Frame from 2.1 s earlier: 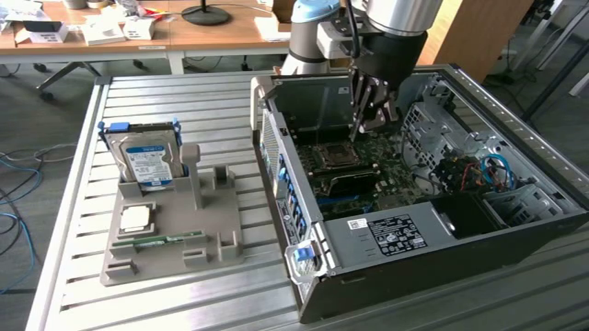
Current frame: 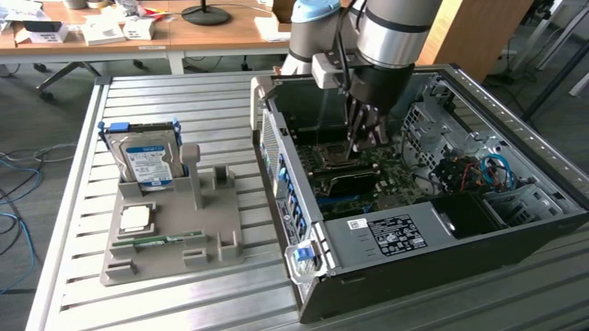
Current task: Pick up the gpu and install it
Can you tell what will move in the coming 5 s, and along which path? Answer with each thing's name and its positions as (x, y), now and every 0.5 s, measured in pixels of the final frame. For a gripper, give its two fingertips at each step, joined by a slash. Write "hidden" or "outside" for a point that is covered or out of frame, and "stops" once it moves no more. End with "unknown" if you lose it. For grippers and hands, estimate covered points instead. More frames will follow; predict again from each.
gripper: (353, 155)/(353, 156) (352, 157)/(352, 157) (352, 157)/(352, 157) (352, 157)/(352, 157) (352, 158)/(352, 158) (352, 158)/(352, 159) (351, 160)/(351, 161) (350, 164)/(350, 164) (349, 165)/(350, 166) stops

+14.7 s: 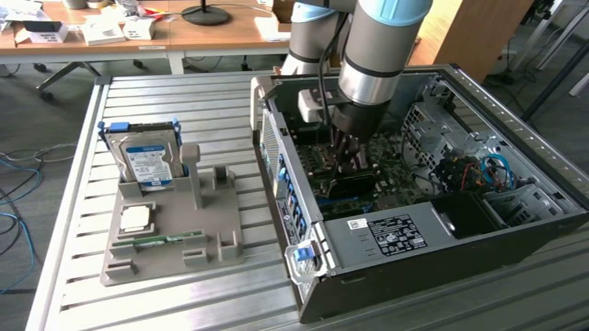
gripper: (339, 174)/(339, 174) (339, 175)/(339, 175) (339, 175)/(339, 175) (338, 175)/(338, 175) (337, 175)/(338, 175) (337, 175)/(337, 176) (337, 175)/(337, 176) (338, 174)/(338, 174) (339, 171)/(339, 171) (340, 166)/(340, 167) (342, 160)/(342, 161)

